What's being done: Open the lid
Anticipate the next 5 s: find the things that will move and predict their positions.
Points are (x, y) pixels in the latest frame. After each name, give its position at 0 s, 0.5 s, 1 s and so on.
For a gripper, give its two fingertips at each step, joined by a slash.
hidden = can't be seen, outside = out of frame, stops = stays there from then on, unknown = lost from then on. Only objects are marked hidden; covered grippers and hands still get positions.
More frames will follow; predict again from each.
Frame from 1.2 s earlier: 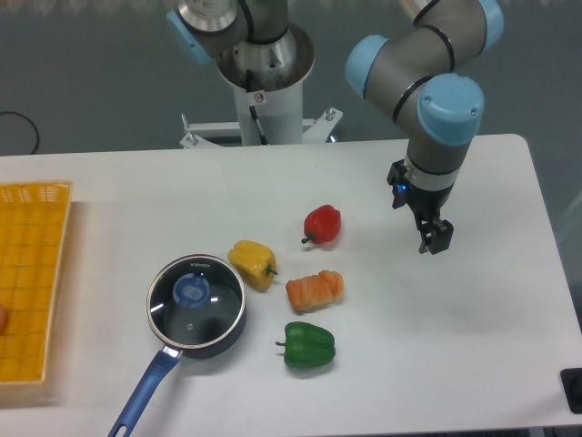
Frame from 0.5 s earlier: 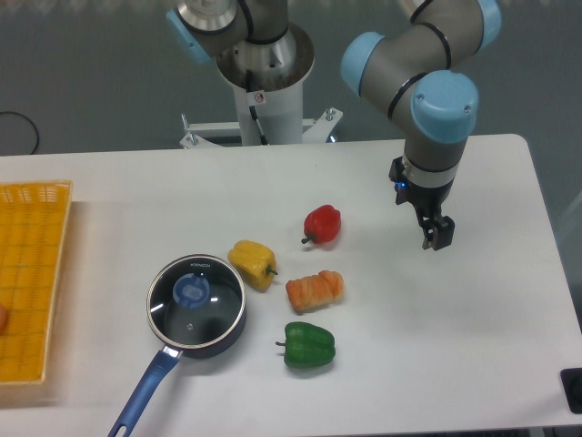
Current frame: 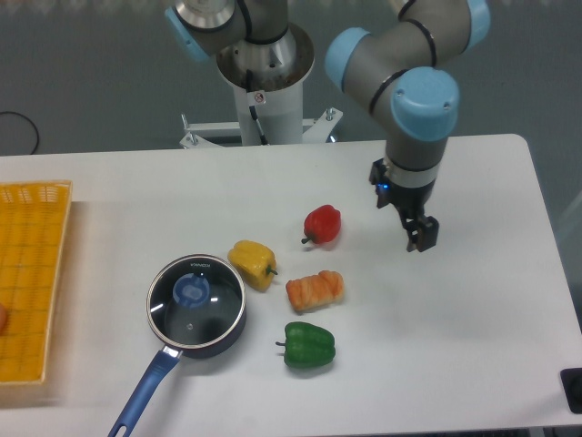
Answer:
gripper: (414, 248)/(386, 208) (362, 251)/(332, 213) (287, 262)/(262, 222) (246, 300)/(229, 256) (238, 311)/(221, 266) (219, 310)/(202, 265) (203, 309)/(186, 265) (204, 313)/(186, 269) (199, 317)/(181, 274) (199, 311)/(186, 279) (198, 309)/(187, 281)

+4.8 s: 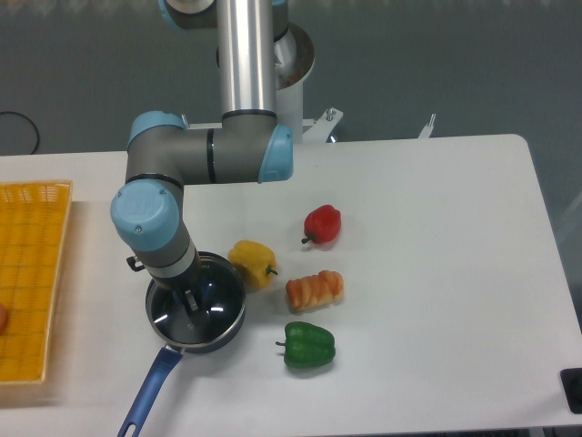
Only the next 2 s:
glass lid with blue knob: (195, 300) (195, 300) (196, 294) (216, 274) (256, 258)
gripper: (198, 309)/(186, 281) (198, 308)/(187, 281) (198, 300)/(187, 273) (214, 282)/(202, 254) (257, 265)/(244, 237)

